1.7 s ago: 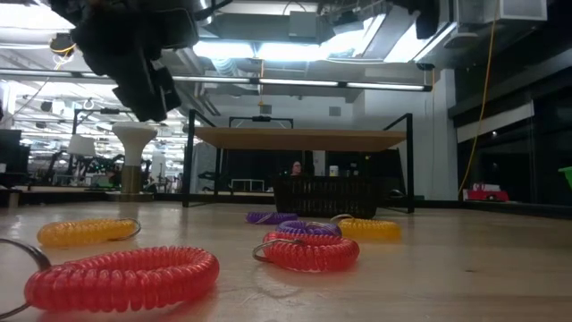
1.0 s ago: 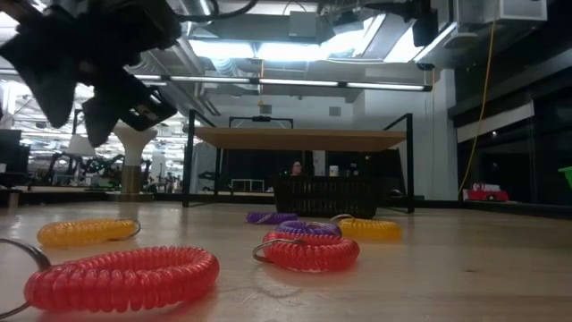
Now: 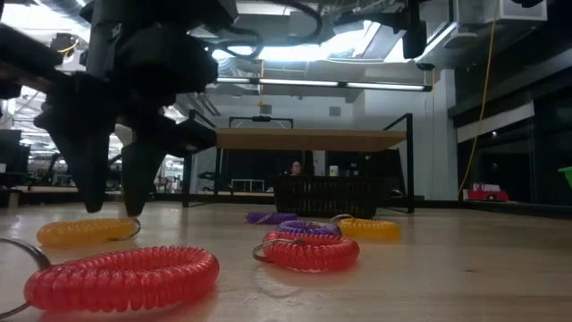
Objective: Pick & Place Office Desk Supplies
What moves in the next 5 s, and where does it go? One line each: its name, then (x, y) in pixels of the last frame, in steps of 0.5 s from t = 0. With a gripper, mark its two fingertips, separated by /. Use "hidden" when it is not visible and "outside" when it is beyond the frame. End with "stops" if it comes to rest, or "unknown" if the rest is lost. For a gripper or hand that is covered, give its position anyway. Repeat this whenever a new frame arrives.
yellow coil keychain: (88, 233) (91, 231) (108, 222) (214, 145) (295, 73) (326, 85) (344, 132) (349, 195) (350, 209) stops
robot's left gripper: (134, 216)/(101, 213) (131, 241)/(99, 239) (142, 256)/(138, 256) (241, 155)/(241, 154) (299, 100)/(299, 100) (323, 95)/(323, 94) (350, 145)/(350, 144) (336, 161)/(338, 159) (340, 127)/(348, 118) (279, 30)/(278, 7) (257, 126)/(250, 117)
robot's right gripper: outside/(351, 11) outside/(351, 12) outside/(350, 11) outside outside outside outside outside outside outside outside

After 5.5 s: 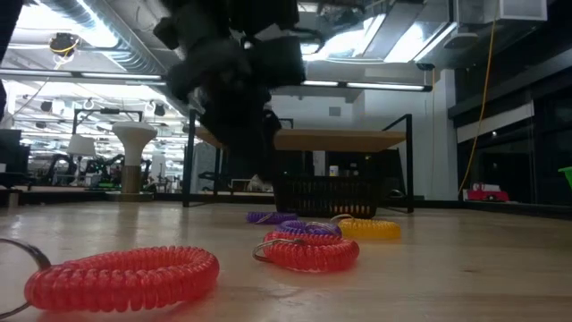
purple coil keychain: (272, 218) (272, 218) (271, 218) (277, 204) (305, 145) (323, 137) (317, 195) (316, 207) stops
robot's left gripper: (279, 184)/(273, 180) (271, 206)/(266, 207) (263, 222)/(256, 225) (253, 224)/(253, 224) (310, 120)/(310, 120) (321, 130)/(321, 130) (321, 153)/(324, 147) (308, 93)/(306, 73) (259, 66)/(264, 39) (268, 88)/(291, 56) (268, 80)/(294, 43)

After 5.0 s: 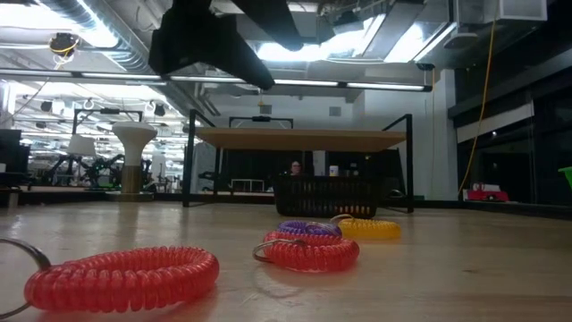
red coil keychain: (120, 279) (120, 279) (120, 279) (120, 279) (111, 284) (106, 286) stops
robot's left gripper: (268, 80)/(294, 43) (267, 87)/(296, 54) (260, 94)/(291, 62) (211, 200)/(247, 171) (170, 263)/(203, 237) (100, 260)/(104, 245) (115, 262)/(128, 253) (126, 266)/(142, 252) outside (104, 317)/(124, 313) (108, 285)/(127, 268)

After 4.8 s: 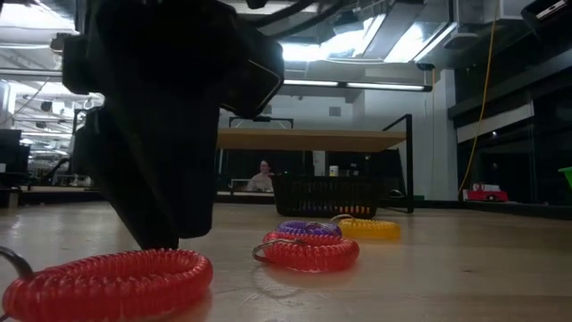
red coil keychain: (106, 286) (107, 286) (108, 290) (159, 252) (326, 104) (346, 96) (341, 164) (341, 180) (340, 196) (340, 206) (340, 206)
red coil keychain: (310, 251) (310, 251) (310, 251) (317, 251) (339, 251) stops
robot's left gripper: (132, 271)/(155, 247) outside outside (141, 267)/(142, 267) (313, 56)/(313, 56) (326, 90)/(327, 90) (327, 145)/(328, 144) (328, 152)/(342, 141) (387, 20)/outside outside outside
robot's right gripper: outside outside outside outside outside outside outside outside outside/(483, 14) outside outside

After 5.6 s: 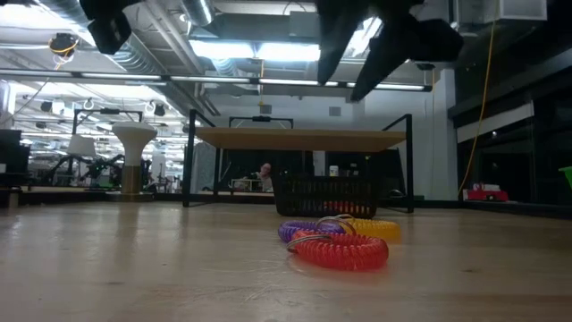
yellow coil keychain: (368, 229) (368, 230) (370, 230) (373, 231) (368, 231) (331, 178) (290, 124) (305, 182) (307, 206) stops
purple coil keychain: (312, 233) (312, 233) (312, 233) (312, 233) (312, 233) (301, 233) (285, 233) stops
robot's right gripper: (324, 77)/(355, 94) (341, 147)/(378, 155) (381, 209)/(412, 209) (372, 230)/(404, 231) (394, 244)/(404, 244) (298, 135)/(298, 135) (308, 113)/(308, 113) (315, 167)/(318, 168) (293, 144)/(321, 156) (255, 86)/(281, 111) (271, 154)/(307, 178)

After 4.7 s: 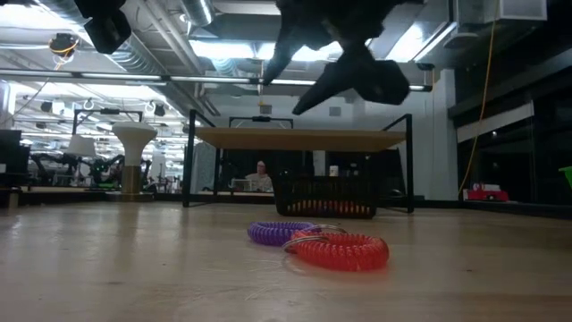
purple coil keychain: (285, 233) (294, 233) (310, 233) (324, 233) (291, 194) (283, 132) (314, 131) (338, 173) (340, 202) stops
robot's left gripper: outside outside outside outside outside outside outside (187, 11)/outside (203, 27)/(199, 2) (219, 52)/(215, 27) (284, 126)/(284, 109)
robot's right gripper: (265, 80)/(293, 108) (274, 170)/(312, 193) (295, 221)/(337, 239) (347, 244)/(350, 244) (302, 201)/(303, 202) (284, 100)/(284, 100) (353, 117)/(354, 117) (345, 163)/(345, 163) (333, 159)/(357, 169) (329, 73)/(348, 89) (360, 18)/(376, 38)

